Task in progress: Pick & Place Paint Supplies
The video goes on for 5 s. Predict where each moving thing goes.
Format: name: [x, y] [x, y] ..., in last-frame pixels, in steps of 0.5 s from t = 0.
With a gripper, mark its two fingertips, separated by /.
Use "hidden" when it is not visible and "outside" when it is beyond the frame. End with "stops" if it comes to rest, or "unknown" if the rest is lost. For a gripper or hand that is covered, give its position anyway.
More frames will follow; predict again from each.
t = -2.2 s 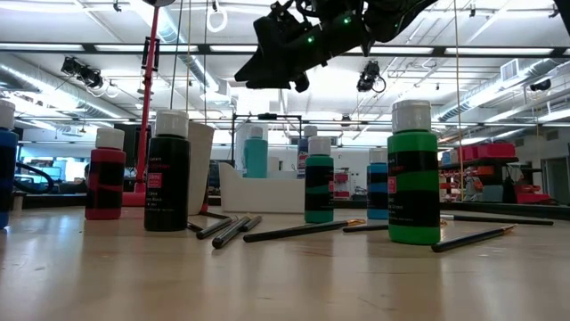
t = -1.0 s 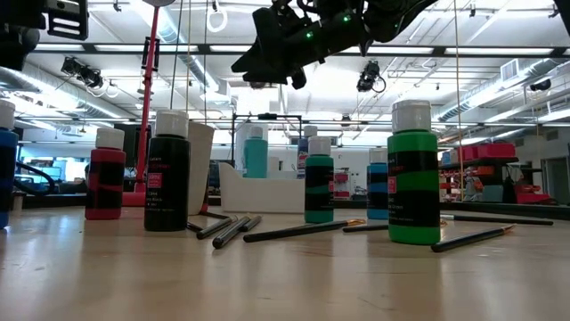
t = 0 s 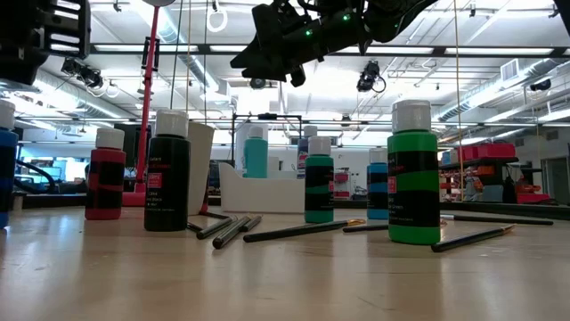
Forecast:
large yellow paint bottle: hidden hidden hidden hidden hidden [265, 37] [293, 105] [286, 133] [279, 156] [278, 161] [275, 163]
robot's left gripper: outside outside outside outside outside outside [297, 73]/[299, 68] [288, 95]/[293, 93] [283, 120]/[289, 119] [279, 135]/[286, 134] [274, 134]/[283, 134]
robot's right gripper: [232, 64]/[242, 74] [232, 64]/[242, 74] [232, 64]/[242, 74] [241, 62]/[251, 72] [308, 36]/[315, 45] [341, 77]/[350, 78] [341, 97]/[350, 93] [343, 95]/[352, 90] [337, 92]/[346, 89] stops

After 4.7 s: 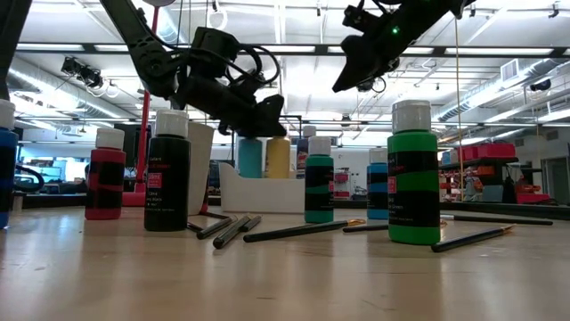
large yellow paint bottle: [277, 162] [274, 163] [269, 164] stops
large purple paint bottle: [309, 164] [308, 164] [304, 164] [304, 164] [304, 164] [304, 164] [303, 164] [303, 165] [300, 165] stops
robot's left gripper: [276, 135]/[284, 134] [275, 133]/[284, 134] [270, 131]/[279, 134] [260, 128]/[274, 133] [270, 85]/[286, 93] [274, 61]/[289, 68] [246, 50]/[257, 49] stops
robot's right gripper: [334, 91]/[342, 90] [334, 92]/[343, 91] [333, 91]/[343, 92] [330, 91]/[339, 94] [331, 93]/[340, 97] [325, 108]/[332, 112] [319, 144]/[320, 145] [311, 171]/[311, 171] [307, 164]/[307, 164] [306, 171]/[306, 171] [313, 164]/[313, 164]

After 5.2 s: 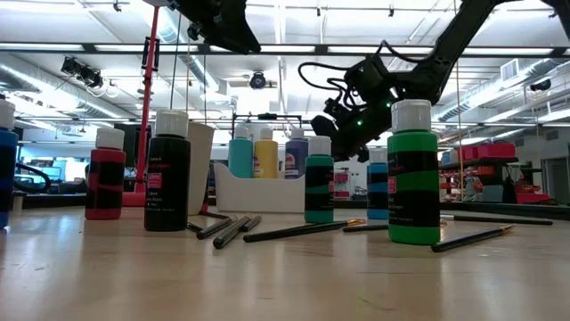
small teal paint bottle: [319, 180] [319, 180] [319, 180] [319, 180] [318, 179] [312, 174] [306, 168] [286, 144] [303, 143] [311, 169] [309, 176]
robot's left gripper: [248, 51]/[259, 49] [248, 51]/[259, 50] [253, 56]/[261, 52] [251, 71]/[253, 64] [251, 66]/[253, 57] [252, 65]/[253, 57] [252, 64]/[253, 58] [253, 64]/[253, 58] [256, 59]/[259, 52] stops
robot's right gripper: [309, 165]/[309, 165] [302, 162]/[302, 162] [308, 155]/[309, 155] [314, 81]/[314, 82] [322, 79]/[312, 88] [316, 111]/[303, 124] [312, 142]/[306, 150] [284, 105]/[281, 112] [296, 126]/[303, 126] [304, 152]/[309, 153] [304, 165]/[310, 166]

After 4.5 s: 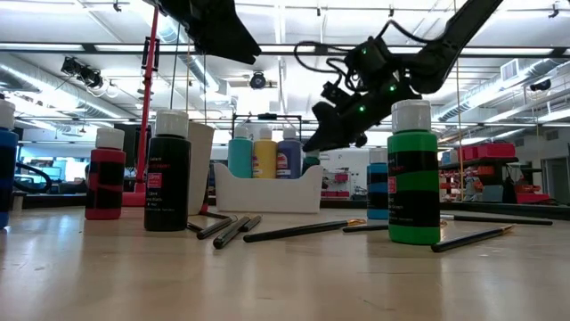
small teal paint bottle: [311, 169] [309, 176] [307, 182] stops
robot's left gripper: [254, 61]/[259, 53] [254, 61]/[259, 52] [254, 61]/[259, 53] [254, 61]/[259, 53] [254, 61]/[259, 53] [254, 61]/[259, 52] [254, 61]/[259, 52] [242, 61]/[238, 49] [197, 67]/[174, 53] [162, 79]/[134, 52] [142, 119]/[112, 103]
robot's right gripper: [304, 152]/[309, 153] [304, 165]/[310, 166] [303, 166]/[311, 167] [304, 147]/[313, 147] [312, 150]/[314, 149] [307, 155]/[308, 155] [309, 158]/[309, 158] [303, 128]/[305, 128] [295, 117]/[300, 118] stops

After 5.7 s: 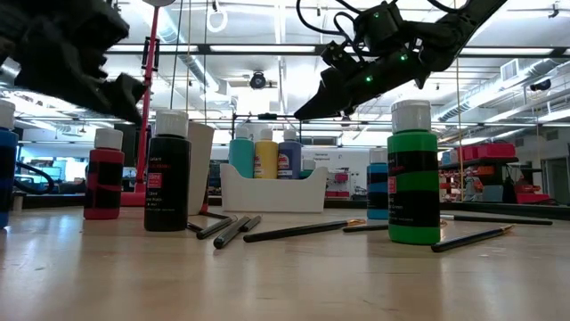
small red paint bottle: [105, 175] [107, 175] [111, 172] [116, 169] [193, 90] [232, 114] [240, 154] [237, 181] [243, 181] stops
robot's left gripper: [140, 123]/[108, 113] [136, 146]/[120, 136] [134, 147]/[118, 138] [135, 140]/[128, 134] [198, 46]/[194, 35] [234, 90]/[240, 86] [232, 150]/[239, 149] [231, 165]/[238, 164] [236, 161]/[244, 160] [240, 156]/[248, 154] [220, 125]/[226, 123]

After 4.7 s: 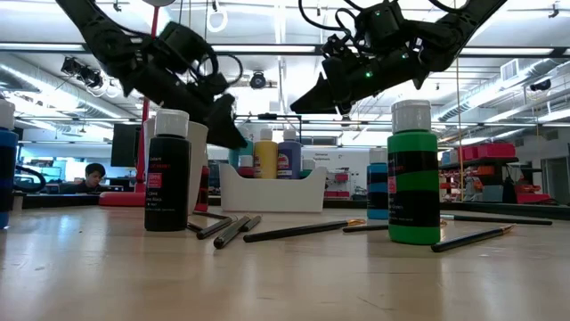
small red paint bottle: [246, 181] [246, 181] [246, 181] [246, 181] [249, 181] [251, 181] [253, 181] [260, 181] [254, 181] stops
small red paint bottle: [199, 183] [199, 183] [199, 183] [201, 180] [210, 167] [224, 138] [237, 124] [235, 161] [232, 175] [232, 178] [232, 180]
white cup: [175, 167] [175, 167] [178, 165] [176, 167] [159, 177] [147, 183] stops
black paintbrush: [216, 227] [216, 227] [217, 227] [221, 227] [230, 228] [236, 228] stops
black paintbrush: [231, 232] [231, 232] [231, 232] [232, 232] [239, 232] [244, 232] stops
robot's left gripper: [239, 146]/[246, 144] [203, 130]/[208, 128] [203, 161]/[207, 159] [207, 162]/[211, 162] [206, 162]/[210, 162] [220, 111]/[225, 110] [239, 101]/[244, 99] [238, 143]/[244, 145] [234, 155]/[240, 157] [231, 164]/[238, 166] [233, 145]/[241, 147]
robot's right gripper: [291, 109]/[295, 112] [293, 114]/[297, 118] [293, 115]/[297, 119] [293, 115]/[297, 119] [293, 115]/[297, 119] [294, 117]/[298, 121] stops

